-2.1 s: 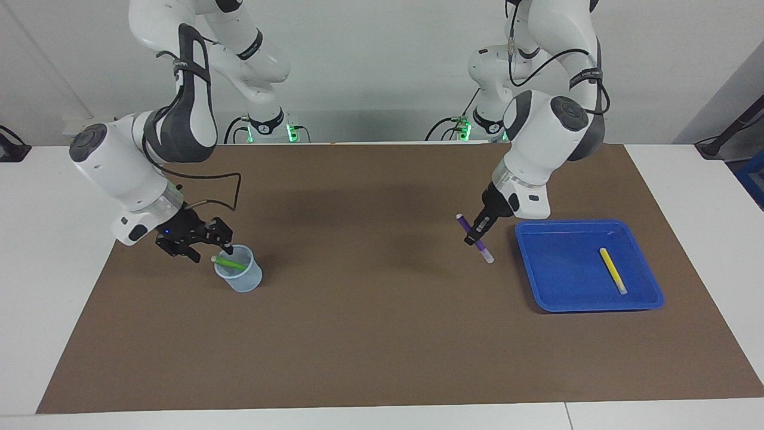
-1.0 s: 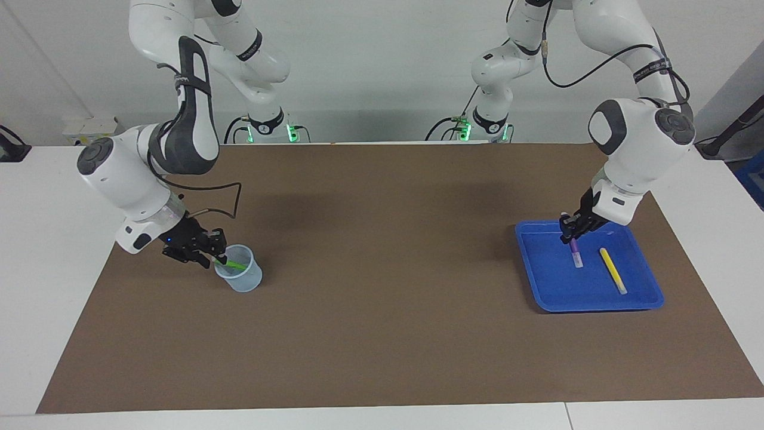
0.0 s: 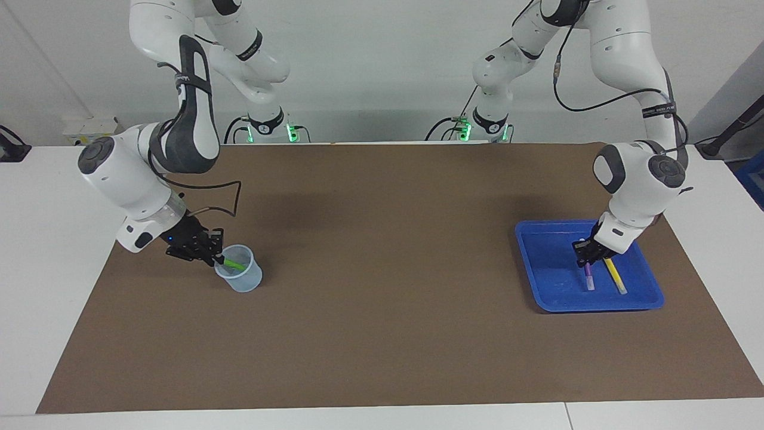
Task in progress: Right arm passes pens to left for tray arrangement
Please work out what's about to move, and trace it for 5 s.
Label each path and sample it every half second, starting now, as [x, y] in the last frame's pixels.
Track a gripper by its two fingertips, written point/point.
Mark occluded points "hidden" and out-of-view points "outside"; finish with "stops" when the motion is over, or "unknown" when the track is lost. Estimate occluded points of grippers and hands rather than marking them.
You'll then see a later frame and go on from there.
green pen: [234, 265] [231, 256] [229, 240] [230, 221] [260, 211] [319, 213] [355, 213] [369, 212] stops
robot's left gripper: [582, 266]/[588, 266] [578, 268]/[584, 267] [578, 268]/[584, 267] [575, 268]/[594, 266] [566, 266]/[589, 259] [513, 259]/[532, 241] [475, 237]/[485, 213] [442, 222]/[441, 193] [401, 216]/[389, 189] [374, 215]/[362, 191] [378, 227]/[368, 209]
robot's right gripper: [214, 264]/[222, 261] [208, 249]/[215, 246] [204, 223]/[211, 221] [202, 204]/[210, 202] [233, 203]/[240, 201] [302, 207]/[308, 206] [337, 203]/[342, 203] [345, 202]/[350, 202] [345, 203]/[350, 204] [352, 204]/[357, 205] [352, 205]/[357, 205]

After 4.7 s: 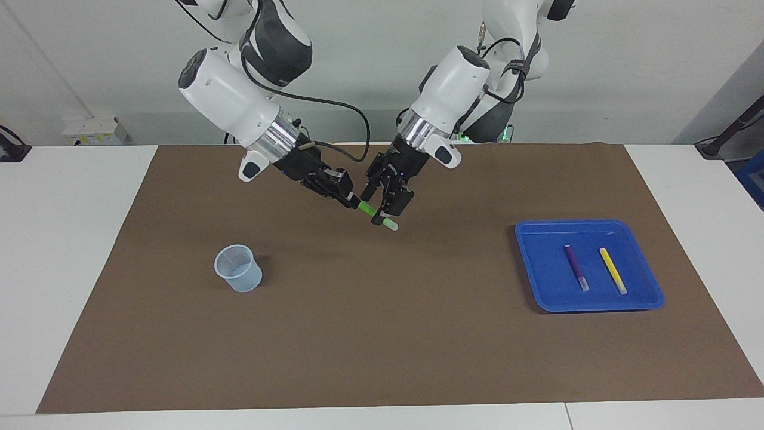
green pen: [374, 214] [373, 214] [373, 215] [379, 218] [394, 220] [434, 228] [505, 234] [555, 245] [561, 261] [553, 270] [549, 270]
robot's left gripper: [376, 224]/[364, 202] [375, 224]/[369, 213] [370, 220]/[368, 216] [372, 221]/[371, 217] [398, 225]/[401, 221] [450, 233]/[454, 230] [506, 232]/[511, 229] [554, 240]/[560, 239] [554, 264]/[560, 264] [548, 268]/[554, 268] [545, 269]/[550, 268]
robot's right gripper: [352, 205]/[357, 205] [351, 205]/[357, 206] [350, 207]/[355, 207] [339, 207]/[356, 208] [272, 207]/[304, 208] [170, 202]/[208, 203] [149, 183]/[190, 186] [167, 185]/[208, 186] stops

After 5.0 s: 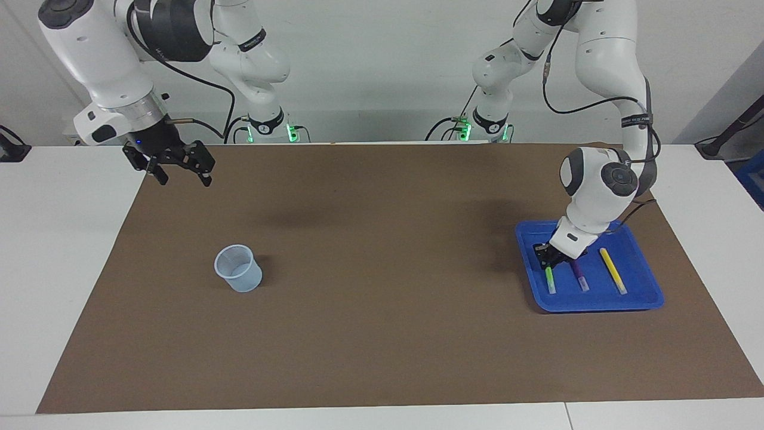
robot's left gripper: [545, 269]/[550, 268] [541, 268]/[553, 268] [536, 269]/[558, 267] [547, 263]/[579, 259] [558, 232]/[592, 224] [559, 178]/[595, 168] [548, 166]/[583, 158] [543, 172]/[579, 165] stops

